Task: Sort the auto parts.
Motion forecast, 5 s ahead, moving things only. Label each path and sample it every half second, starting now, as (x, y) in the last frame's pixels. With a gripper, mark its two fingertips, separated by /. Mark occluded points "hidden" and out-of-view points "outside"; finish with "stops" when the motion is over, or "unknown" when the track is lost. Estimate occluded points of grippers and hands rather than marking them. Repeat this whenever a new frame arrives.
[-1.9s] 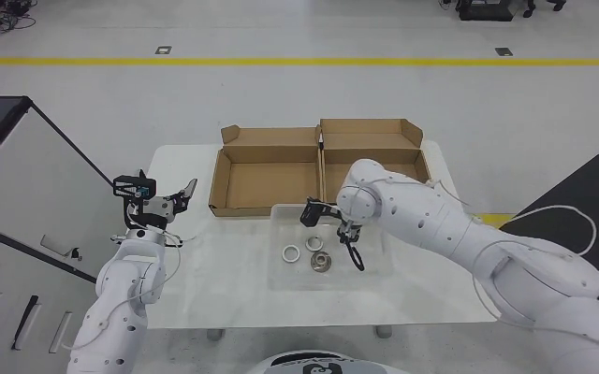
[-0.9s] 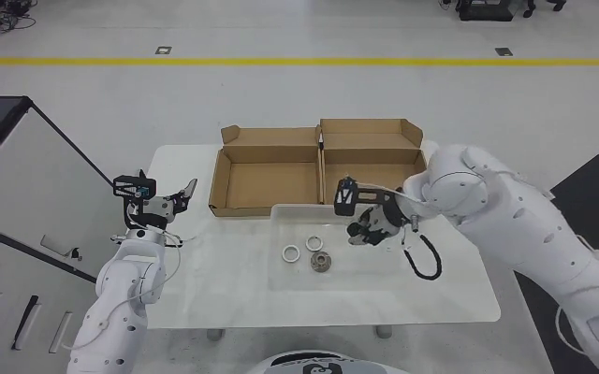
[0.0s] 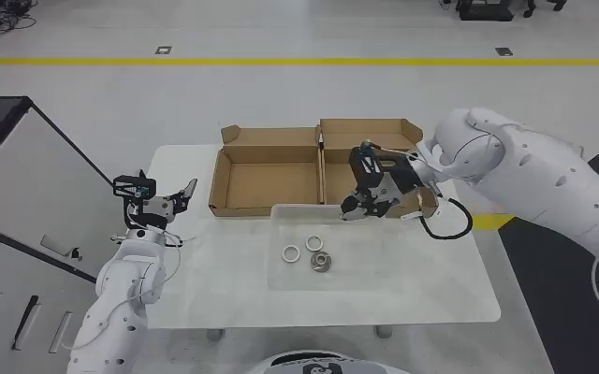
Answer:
short silver bolt: (343, 216) (343, 216) (336, 213) (340, 213) (351, 211) (362, 207) (419, 216) (455, 223) (482, 229) (451, 236) (382, 243)
robot's right gripper: (341, 214)/(341, 214) (342, 215)/(342, 214) (330, 211)/(330, 211) (338, 210)/(338, 210) (344, 209)/(344, 208) (350, 204)/(349, 204) (406, 216)/(404, 215) (393, 214)/(392, 213) (423, 227)/(422, 226) (404, 228)/(402, 227) (373, 240)/(372, 239)

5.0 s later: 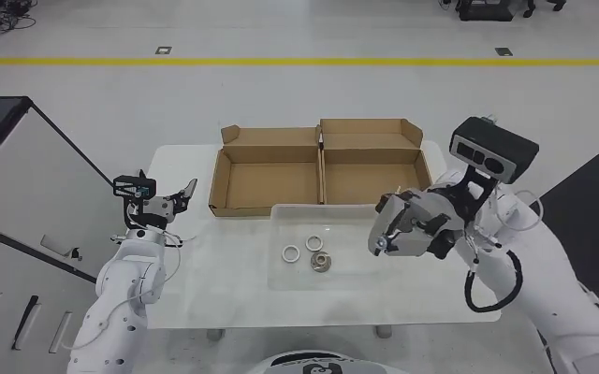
short silver bolt: (382, 243) (409, 233) (435, 222) (457, 214) (457, 173) (473, 128) (406, 127) (377, 134) (372, 147) (367, 160) (366, 185)
robot's right gripper: (373, 240)/(372, 239) (445, 215)/(443, 214) (443, 213)/(441, 212) (443, 213)/(441, 212) (447, 174)/(446, 173) (477, 118)/(476, 117) (392, 111)/(392, 111) (380, 136)/(380, 136) (372, 147)/(372, 146) (368, 160)/(368, 160) (366, 185)/(366, 184)

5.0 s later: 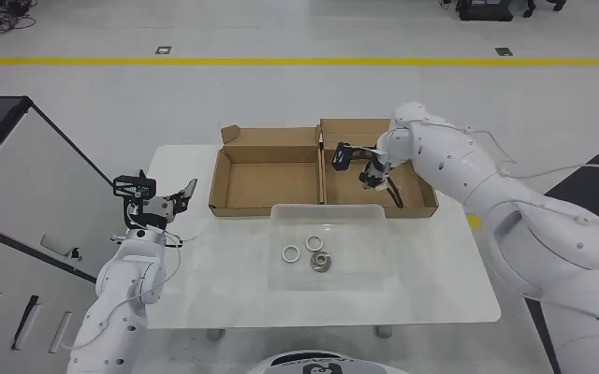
short silver bolt: (366, 185) (372, 193) (375, 183) (374, 179) (373, 179) (373, 179) (376, 180) (379, 187) (381, 193) stops
robot's right gripper: (366, 185)/(366, 184) (373, 193)/(373, 193) (374, 184)/(375, 184) (374, 179)/(375, 179) (374, 179)/(375, 179) (374, 179)/(375, 179) (376, 180)/(376, 180) (381, 187)/(381, 186) (382, 193)/(382, 192) (380, 197)/(383, 192) (368, 196)/(383, 172)

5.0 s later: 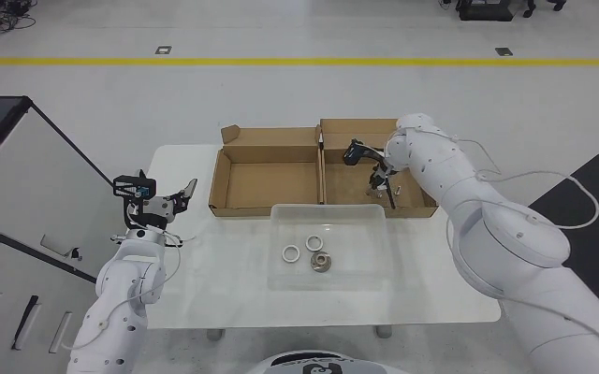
robot's left gripper: (138, 174)/(198, 182) (138, 174)/(198, 182) (138, 174)/(198, 182) (138, 174)/(198, 182) (138, 174)/(198, 182) (138, 174)/(198, 182) (155, 142)/(216, 171) (235, 150)/(260, 208) (273, 155)/(286, 217) (279, 154)/(290, 215) (290, 183)/(295, 243)
robot's right gripper: (368, 196)/(383, 172) (356, 190)/(367, 152) (372, 201)/(378, 157) (413, 211)/(419, 162) (428, 208)/(431, 158) stops

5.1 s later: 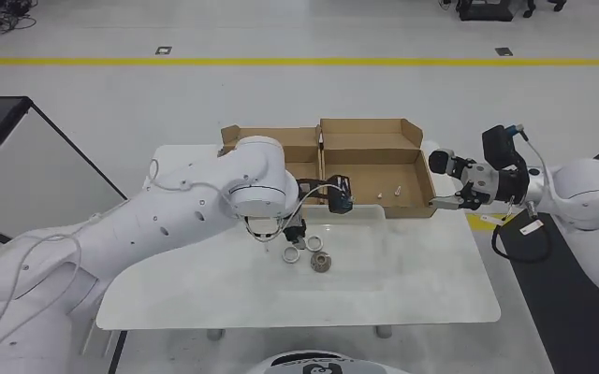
robot's left gripper: (298, 190)/(300, 251) (313, 203)/(316, 262) (310, 206)/(317, 261) (315, 234)/(319, 266) (323, 244)/(326, 270) (323, 244)/(325, 269) (321, 247)/(324, 270) (323, 247)/(326, 271) (323, 250)/(326, 271) (322, 247)/(324, 268) (322, 254)/(323, 264)

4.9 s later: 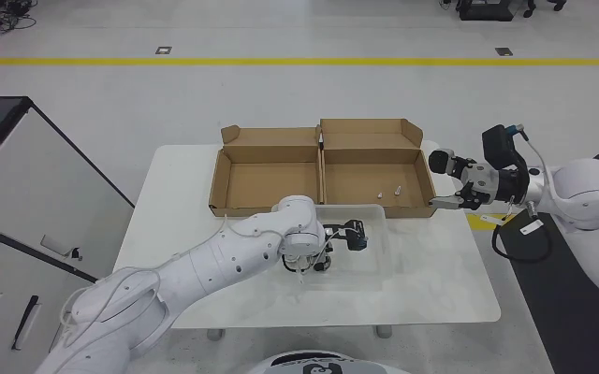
round metal flange: (321, 261) (322, 256) (322, 254) (321, 256) (320, 261) (319, 263) (320, 264) (320, 264) (321, 259) (320, 246) (318, 232)
robot's left gripper: (322, 252)/(324, 266) (323, 248)/(324, 258) (323, 246)/(324, 256) (322, 250)/(322, 260) (320, 256)/(321, 265) (320, 257)/(321, 266) (321, 251)/(322, 272) (320, 252)/(322, 271) (321, 256)/(321, 265) (322, 240)/(323, 249) (316, 220)/(318, 230)

